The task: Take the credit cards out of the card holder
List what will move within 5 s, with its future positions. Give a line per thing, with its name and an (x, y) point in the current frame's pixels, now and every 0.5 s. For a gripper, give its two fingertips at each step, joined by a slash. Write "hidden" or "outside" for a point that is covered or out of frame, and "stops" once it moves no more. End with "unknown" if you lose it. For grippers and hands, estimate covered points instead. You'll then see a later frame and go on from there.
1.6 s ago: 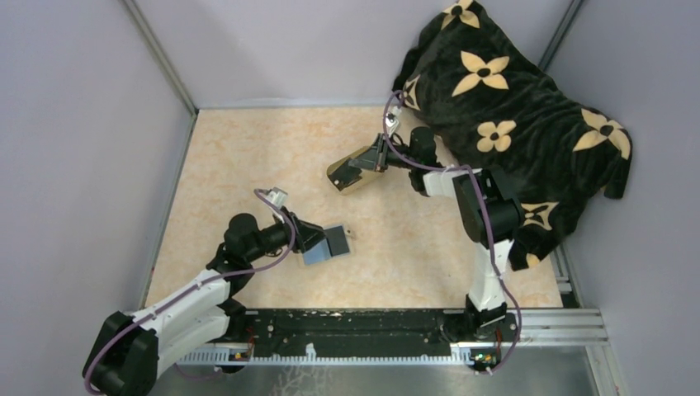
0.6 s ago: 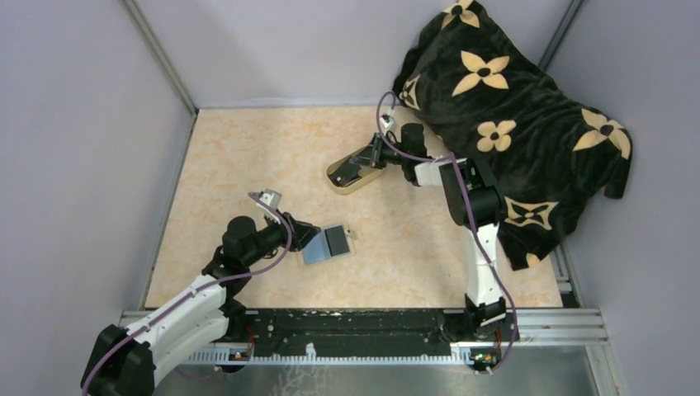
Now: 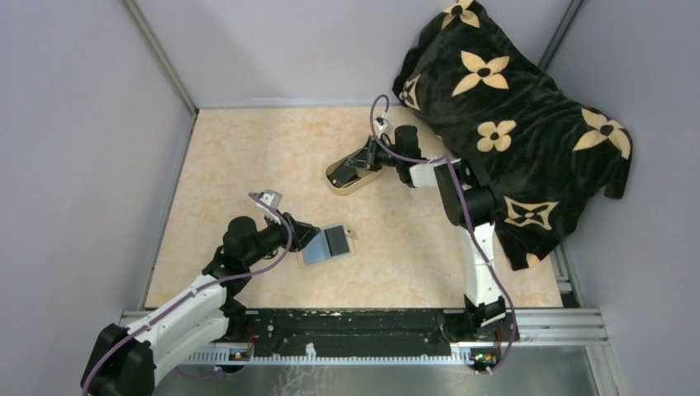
robot's left gripper: (313, 226)/(319, 229) (313, 227)/(320, 229) (315, 228)/(321, 230) (315, 229)/(321, 231) (316, 228)/(322, 231) (316, 228)/(321, 230) (316, 228)/(321, 230) (316, 228)/(322, 230) (317, 242)/(324, 244) (320, 246)/(327, 247) (323, 243)/(329, 243)
robot's right gripper: (345, 164)/(345, 164) (345, 166)/(348, 166) (352, 164)/(356, 164) (358, 168)/(358, 167) (355, 165)/(355, 164) (354, 163)/(354, 163) (351, 166)/(351, 166) (350, 168)/(350, 168) (356, 173)/(357, 173) (345, 231)/(346, 231) (347, 235)/(348, 235)

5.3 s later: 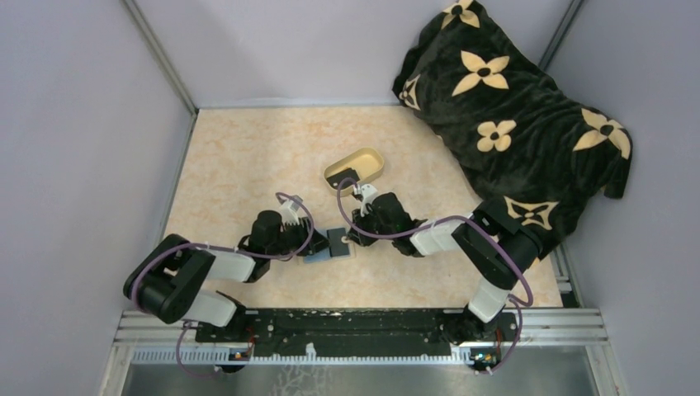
black credit card: (338, 242) (339, 242) (341, 242) (340, 242) (338, 242) (334, 243) (328, 243) (322, 239) (310, 227) (310, 215) (324, 213)
robot's left gripper: (327, 242)/(333, 242) (329, 242)/(334, 242) (333, 242)/(337, 241) (336, 241)/(337, 240) (334, 241)/(334, 241) (331, 243)/(331, 243) (326, 245)/(326, 245) (317, 237)/(317, 237) (302, 228)/(302, 228) (305, 216)/(305, 216) (317, 212)/(317, 212)
robot's right gripper: (347, 236)/(348, 235) (348, 236)/(348, 235) (348, 235)/(349, 235) (348, 235)/(349, 235) (348, 236)/(349, 236) (347, 236)/(348, 236) (348, 236)/(348, 235) (347, 234)/(347, 234) (347, 234)/(348, 234) (343, 208)/(345, 207) (333, 200)/(336, 196)

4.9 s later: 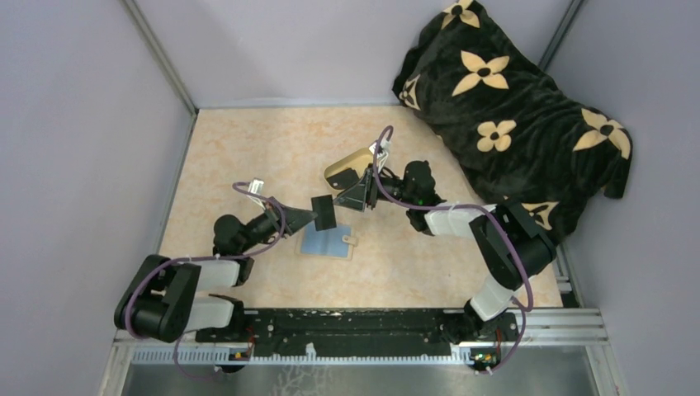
black credit card: (324, 212) (328, 218) (329, 218) (335, 210) (346, 191) (335, 194) (333, 194) (339, 205) (348, 226) (352, 228) (356, 218)
robot's left gripper: (316, 213)/(316, 213) (320, 217)/(320, 217) (321, 217)/(321, 217) (321, 221)/(321, 221) (312, 215)/(313, 216) (321, 206)/(322, 207) (326, 202)/(326, 202) (334, 214)/(334, 214) (341, 231)/(341, 231) stops
robot's right gripper: (333, 200)/(336, 196) (334, 203)/(336, 200) (335, 206)/(336, 206) (342, 202)/(342, 202) (357, 180)/(357, 180) (344, 183)/(344, 183) (339, 184)/(339, 184) (346, 184)/(347, 182) (360, 199)/(360, 196) (360, 213)/(362, 209) (360, 220)/(360, 220)

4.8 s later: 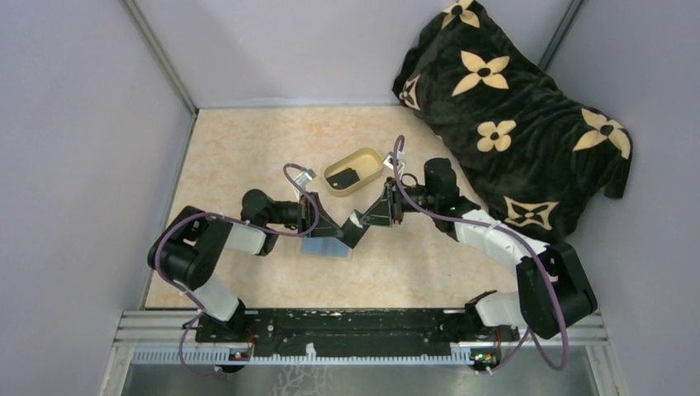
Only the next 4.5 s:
black credit card: (353, 229) (360, 202) (362, 176) (352, 164) (345, 170) (343, 174) stops
robot's left gripper: (344, 233)/(344, 233) (345, 228)/(343, 233) (336, 240)/(335, 245) (334, 239)/(334, 246) (333, 236)/(334, 245) (333, 238)/(334, 246) (334, 240)/(335, 247) (334, 241)/(335, 247) (327, 217)/(332, 224) (299, 208)/(310, 207)
robot's right gripper: (359, 220)/(361, 217) (362, 213)/(362, 213) (369, 167)/(369, 167) (357, 158)/(357, 158) (350, 166)/(350, 166) (349, 170)/(349, 170) (348, 173)/(351, 173) (353, 169)/(357, 169) (366, 169)/(370, 169) (383, 170)/(387, 170)

